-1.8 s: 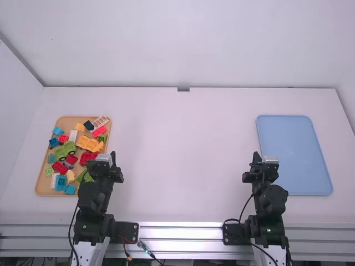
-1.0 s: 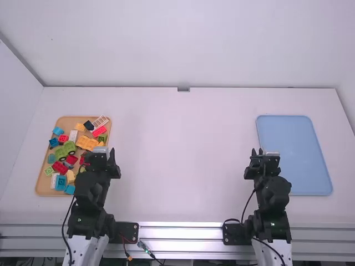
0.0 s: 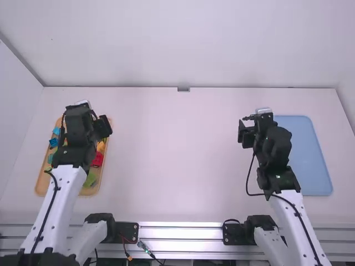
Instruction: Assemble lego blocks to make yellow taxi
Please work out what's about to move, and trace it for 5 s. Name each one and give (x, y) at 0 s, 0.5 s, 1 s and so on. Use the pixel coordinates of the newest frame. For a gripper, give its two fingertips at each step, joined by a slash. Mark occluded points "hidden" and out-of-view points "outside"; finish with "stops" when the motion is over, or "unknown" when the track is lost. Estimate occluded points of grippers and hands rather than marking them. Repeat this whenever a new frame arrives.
yellow wheeled car base: hidden (87, 144) (87, 144) (87, 144) (88, 144) (88, 145) (88, 145) (88, 146) (87, 145) (92, 125) (138, 130)
robot's left gripper: (85, 124)/(104, 119) (68, 135)/(87, 121) (73, 144)/(89, 127) (80, 149)/(91, 134) (84, 149)/(92, 138) (84, 151)/(93, 138) (86, 152)/(94, 140) (87, 153)/(96, 142) (87, 149)/(95, 142) (82, 134)/(92, 127) (134, 124)/(145, 129)
robot's right gripper: (240, 121)/(261, 118) (233, 110)/(259, 105) (231, 108)/(258, 102) (230, 105)/(257, 98) stops

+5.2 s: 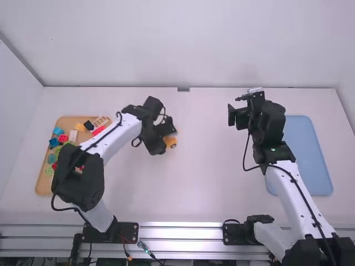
yellow wheeled car base: (166, 142) (180, 160) stops
robot's left gripper: (157, 142)/(162, 152) (174, 155)/(173, 166) (174, 155)/(174, 166) (173, 151)/(173, 171) (143, 121)/(158, 136) (82, 137)/(104, 129) (59, 168)/(81, 154) (62, 177)/(74, 172) (65, 181)/(76, 178) (62, 181)/(75, 177) (65, 181)/(75, 178)

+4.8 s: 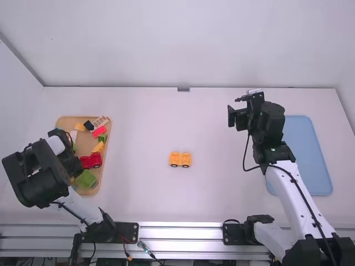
pale yellow sloped brick: (70, 176) (70, 176) (70, 176) (70, 176) (70, 176) hidden (112, 107) (160, 105) (176, 113) (186, 121) (187, 126)
robot's left gripper: (64, 182)/(75, 178) (64, 181)/(75, 177) (66, 180)/(76, 176) (68, 179)/(76, 176) (70, 178)/(74, 176) (74, 164)/(78, 162) (97, 120)/(102, 121) (160, 104)/(163, 107) (185, 110)/(187, 114) (184, 119)/(186, 123) (184, 123)/(186, 127)
robot's right gripper: (228, 106)/(254, 100) (223, 106)/(249, 99) (223, 106)/(249, 99) (223, 106)/(249, 99) (223, 106)/(249, 99) (218, 105)/(243, 97) (202, 101)/(221, 91) (194, 104)/(205, 98) (187, 111)/(196, 105) (184, 119)/(192, 115) (182, 124)/(187, 121)

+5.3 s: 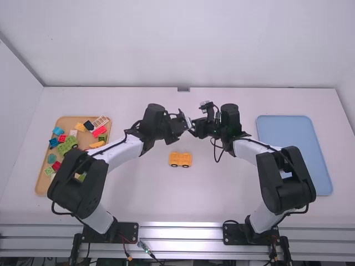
pale yellow sloped brick: (188, 126) (188, 126) (188, 126) (186, 129) (182, 131) (181, 130) (180, 130) (178, 128) (178, 120) (178, 106) (180, 104)
robot's left gripper: (185, 125)/(186, 129) (185, 124)/(187, 128) (183, 117)/(190, 138) (175, 119)/(181, 139) (179, 122)/(180, 142) (181, 126)/(180, 140) (180, 127)/(180, 139) (180, 131)/(180, 137) (180, 121)/(179, 127) (181, 105)/(181, 111) (181, 104)/(181, 110)
robot's right gripper: (183, 124)/(187, 123) (183, 124)/(187, 123) (183, 125)/(186, 123) (187, 126)/(190, 124) (182, 131)/(183, 126) (177, 134)/(177, 128) (179, 133)/(179, 127) (177, 132)/(178, 126) (174, 129)/(174, 114) (182, 115)/(182, 101) (175, 108)/(175, 98)

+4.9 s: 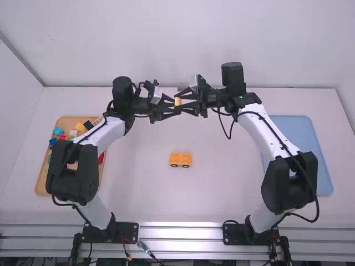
pale yellow sloped brick: (178, 103) (186, 110) (194, 117) (203, 133) (210, 154) (210, 158) (207, 157) (205, 157) stops
robot's left gripper: (181, 104)/(181, 111) (181, 101)/(181, 107) (180, 99)/(181, 118) (166, 101)/(177, 116) (164, 100)/(176, 115) (163, 101)/(176, 115) (163, 102)/(175, 116) (163, 102)/(175, 117) (163, 102)/(175, 117) (164, 112)/(173, 128) (173, 144)/(165, 167)
robot's right gripper: (175, 108)/(175, 98) (176, 105)/(176, 98) (181, 102)/(183, 97) (200, 128)/(206, 126) (207, 150)/(212, 153) (213, 156)/(215, 162) (209, 154)/(210, 160) (205, 148)/(208, 163) (207, 136)/(214, 152) (208, 121)/(225, 124) (218, 123)/(230, 107)

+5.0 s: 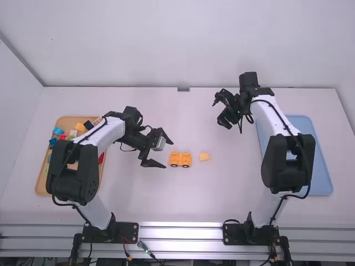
pale yellow sloped brick: (204, 157) (204, 157) (204, 157) (204, 157) (204, 156) (204, 156) (200, 153) (192, 153) (187, 155) stops
robot's left gripper: (173, 144)/(165, 167) (177, 135)/(171, 158) (180, 138)/(177, 161) (179, 139)/(177, 161) (179, 139)/(177, 161) (180, 140)/(178, 162) (178, 143)/(178, 163) (181, 150)/(180, 168) (181, 153)/(180, 169) (181, 153)/(181, 168) (181, 155)/(181, 166)
robot's right gripper: (218, 123)/(230, 107) (209, 144)/(208, 123) (204, 159)/(203, 139) (204, 164)/(202, 145) (204, 161)/(203, 149) (204, 158)/(203, 154) (201, 158)/(201, 153) (190, 151)/(189, 146) (187, 159)/(188, 153) stops

